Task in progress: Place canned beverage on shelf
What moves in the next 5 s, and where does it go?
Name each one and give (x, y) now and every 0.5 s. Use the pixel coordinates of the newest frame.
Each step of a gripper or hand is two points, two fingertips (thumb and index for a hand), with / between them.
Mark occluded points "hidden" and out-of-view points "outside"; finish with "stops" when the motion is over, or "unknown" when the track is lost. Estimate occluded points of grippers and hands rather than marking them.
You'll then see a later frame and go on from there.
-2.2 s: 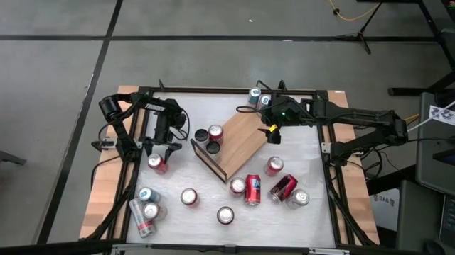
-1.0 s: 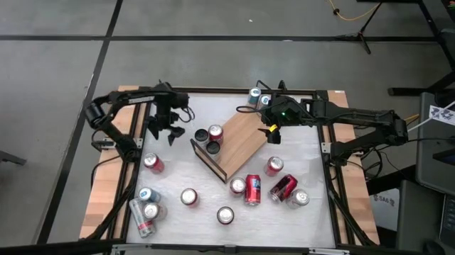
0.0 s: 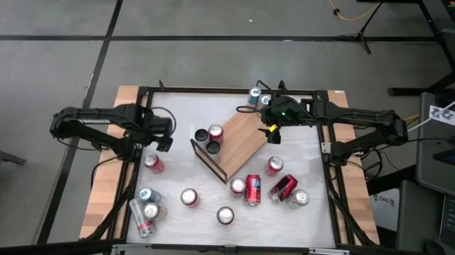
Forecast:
red soda can: (154, 164) (154, 164) (154, 164) (155, 164) (155, 164) (155, 164) (155, 164) (156, 165) (160, 166) (170, 166) (178, 164)
robot's left gripper: (147, 144)/(162, 149) (140, 152)/(155, 158) (142, 154)/(155, 162) (141, 153)/(155, 161) (146, 150)/(158, 160) (145, 155)/(156, 165) (149, 155)/(159, 166) (149, 157)/(158, 169) (153, 158)/(157, 169) (166, 159)/(166, 172) (179, 156)/(172, 168)

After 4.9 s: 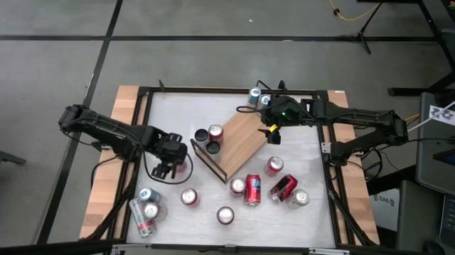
robot's left gripper: (178, 156)/(173, 168) (180, 157)/(171, 168) (181, 157)/(170, 168) (183, 157)/(173, 169) (185, 156)/(176, 170) (187, 154)/(187, 169) (181, 162)/(191, 171) (165, 159)/(180, 162) (167, 159)/(183, 161) (167, 159)/(182, 162) (169, 153)/(184, 157)

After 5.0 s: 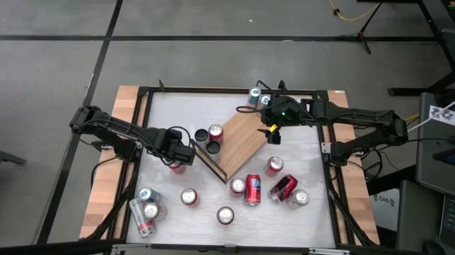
red soda can: (177, 165) (177, 165) (177, 165) (177, 166) (176, 165) (170, 146) (176, 122) (202, 99) (226, 104) (231, 120) (230, 125)
robot's left gripper: (169, 153)/(184, 157) (169, 157)/(184, 159) (169, 159)/(184, 162) (169, 164)/(182, 166) (171, 160)/(182, 165) (170, 136)/(181, 144) (171, 113)/(182, 121) (192, 88)/(202, 94) (222, 94)/(230, 101) (225, 110)/(233, 119) (225, 116)/(232, 125)

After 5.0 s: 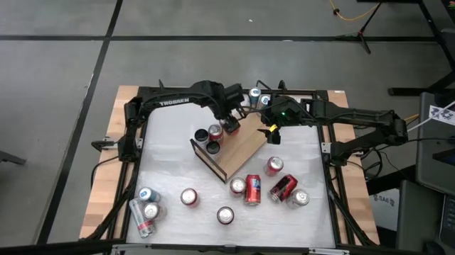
robot's left gripper: (225, 116)/(232, 125) (223, 117)/(230, 127) (223, 116)/(231, 127) (223, 116)/(231, 127) (223, 117)/(231, 127) (228, 110)/(236, 120) (216, 111)/(225, 123) (213, 133)/(222, 147) (210, 150)/(219, 165) stops
robot's right gripper: (258, 129)/(260, 112) (258, 129)/(259, 112) (257, 131)/(259, 114) (257, 130)/(259, 113) (257, 130)/(259, 113) (257, 130)/(259, 113) (258, 130)/(259, 113) (259, 131)/(260, 114) (260, 131)/(261, 115) (272, 120)/(275, 102) (276, 121)/(277, 103)

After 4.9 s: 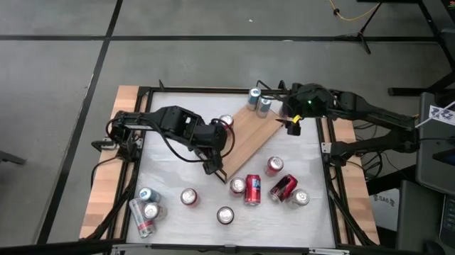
slim light blue can: (150, 196) (150, 196) (150, 196) (150, 196) (150, 196) (150, 196) (150, 196) (148, 191) (155, 160) (163, 130) (178, 112)
robot's left gripper: (212, 144)/(219, 160) (203, 156)/(210, 171) (152, 159)/(167, 165) (138, 185)/(154, 191) (136, 189)/(153, 193) (142, 195)/(158, 198) (145, 194)/(156, 196) (146, 187)/(156, 190) (154, 159)/(164, 162) (160, 128)/(169, 131) (174, 111)/(180, 117)
robot's right gripper: (276, 120)/(278, 102) (276, 121)/(278, 103) (278, 125)/(279, 107) (278, 127)/(279, 109) (278, 127)/(279, 109) (278, 127)/(279, 109) (278, 127)/(278, 109) (272, 125)/(273, 107) (269, 127)/(269, 110) stops

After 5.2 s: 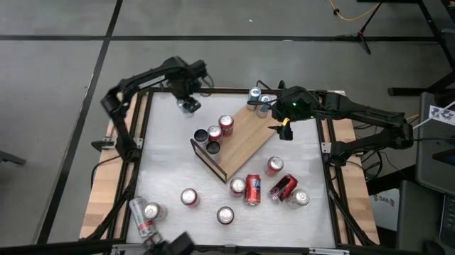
slim light blue can: (186, 107) (206, 99) (212, 105) (217, 104) stops
hand on the left: outside (169, 252)/(173, 241) (184, 250)/(186, 236) (189, 248)/(192, 232) (191, 243)/(191, 230) (188, 249)/(192, 231) (184, 251)/(190, 233) (176, 253)/(178, 236) outside outside outside
robot's left gripper: (183, 102)/(188, 109) (204, 94)/(207, 101) (211, 99)/(212, 107) (218, 96)/(219, 106) (218, 97)/(219, 106) (218, 95)/(219, 107) (217, 93)/(218, 107) (211, 81)/(213, 96) (194, 82)/(200, 97) (185, 94)/(194, 109) (194, 115)/(202, 129)
robot's right gripper: (268, 127)/(269, 110) (268, 127)/(269, 110) (268, 127)/(269, 110) (268, 127)/(269, 110) (268, 127)/(269, 110) (268, 127)/(269, 110) (264, 124)/(265, 106) (248, 115)/(250, 96) (230, 102)/(231, 85) (219, 100)/(220, 85) (216, 105)/(217, 91)

